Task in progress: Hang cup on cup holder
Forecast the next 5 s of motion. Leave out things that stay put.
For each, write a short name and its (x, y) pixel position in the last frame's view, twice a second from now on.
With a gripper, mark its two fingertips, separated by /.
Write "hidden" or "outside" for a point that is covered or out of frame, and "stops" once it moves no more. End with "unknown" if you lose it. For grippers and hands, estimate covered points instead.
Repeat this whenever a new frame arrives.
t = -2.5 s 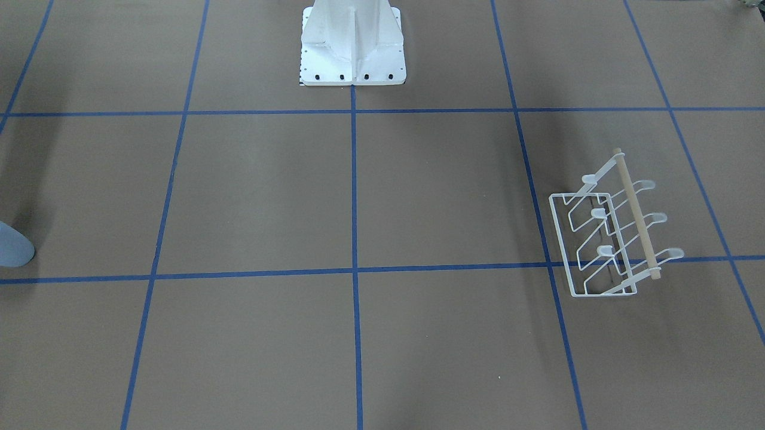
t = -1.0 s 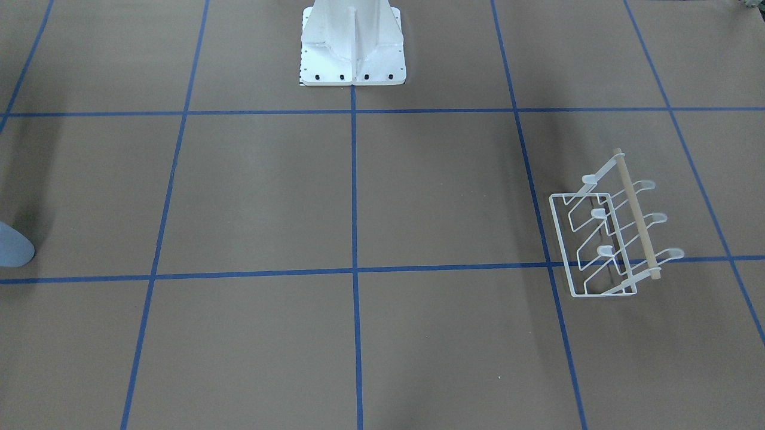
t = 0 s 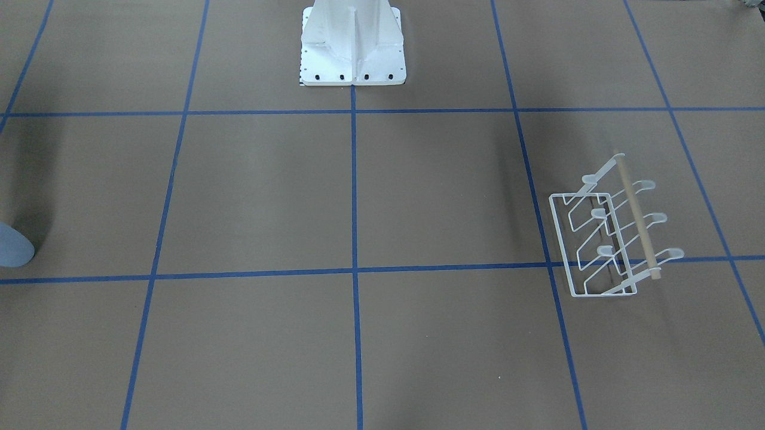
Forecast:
light blue cup: (10, 244) (10, 244) (10, 244) (10, 244) (10, 244) (10, 242) (12, 241) (20, 226) (33, 205) (59, 171) (90, 134)
robot's left gripper: outside outside outside outside outside outside outside outside outside outside/(733, 169) (698, 168)/(672, 153)
robot's right gripper: outside outside outside outside outside outside outside outside outside (6, 172)/(4, 174) (47, 132)/(45, 134)

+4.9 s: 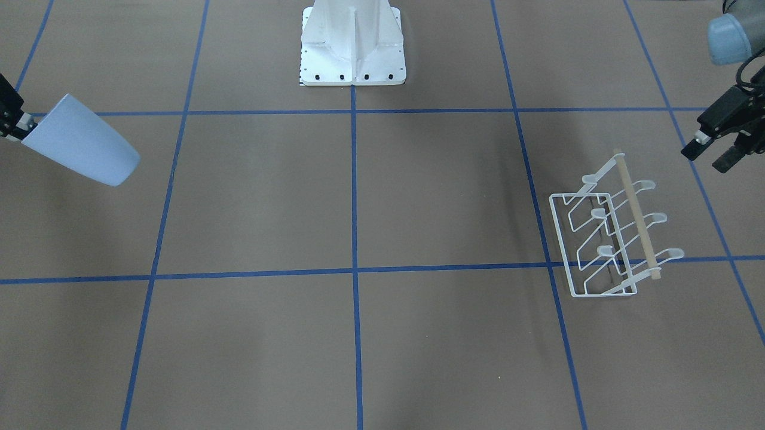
light blue cup: (81, 142) (133, 93) (187, 55) (242, 19) hidden hidden hidden hidden hidden hidden hidden
robot's left gripper: (714, 171)/(685, 158) (632, 142)/(619, 116) (546, 91)/(547, 49) (442, 34)/outside (384, 5)/outside outside outside outside outside outside outside
robot's right gripper: (40, 139)/(39, 141) (95, 96)/(94, 99) (169, 49)/(169, 52) (225, 11)/(225, 14) outside outside outside outside outside outside outside

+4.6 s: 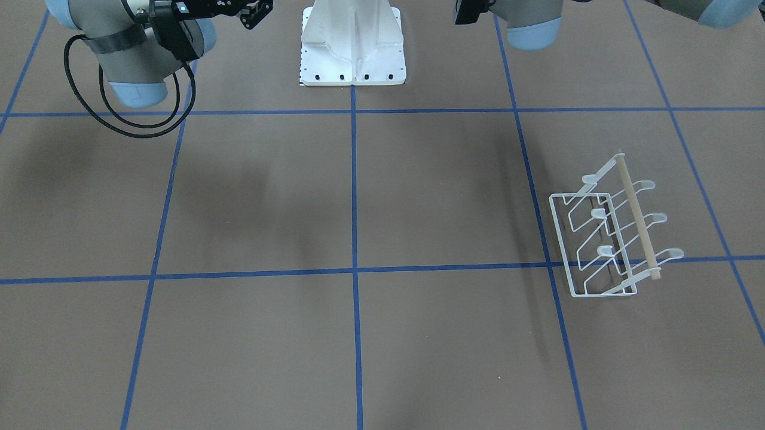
light blue cup: hidden hidden hidden hidden (374, 20) (417, 74) (476, 107) (537, 134) (575, 165) (605, 198) (636, 230)
robot's left gripper: outside outside outside outside (408, 10)/outside (455, 66)/(441, 41) (502, 80)/(476, 61) (571, 105)/(539, 96) (614, 144)/(580, 143) (647, 182)/(613, 186) (672, 207)/(640, 214)
robot's right gripper: outside outside outside/(293, 1) outside/(256, 30) (151, 32)/(161, 87) (39, 142)/(23, 186) outside outside outside outside outside

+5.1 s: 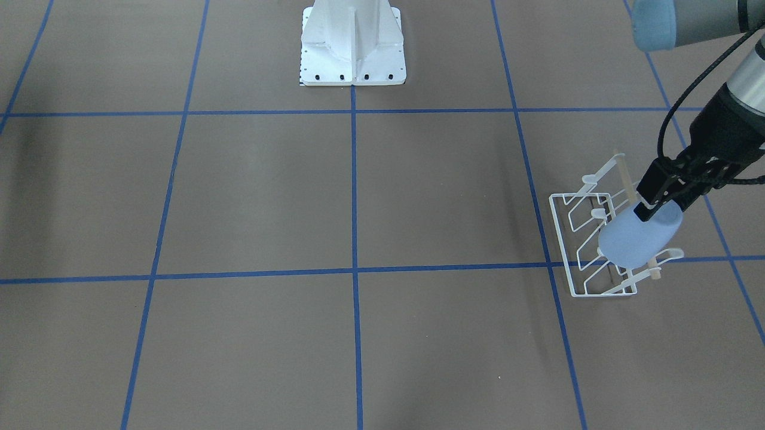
light blue cup: (639, 234) (635, 239) (630, 245) (620, 242) (610, 243) (601, 250) (591, 256) stops
robot's left gripper: (673, 209)/(641, 217) (672, 222)/(640, 229) (661, 224)/(629, 232) (651, 224)/(619, 231) (644, 223)/(614, 229) (645, 232)/(615, 239) (642, 235)/(612, 242) (651, 230)/(607, 236) (684, 214)/(638, 218) outside/(729, 181) outside

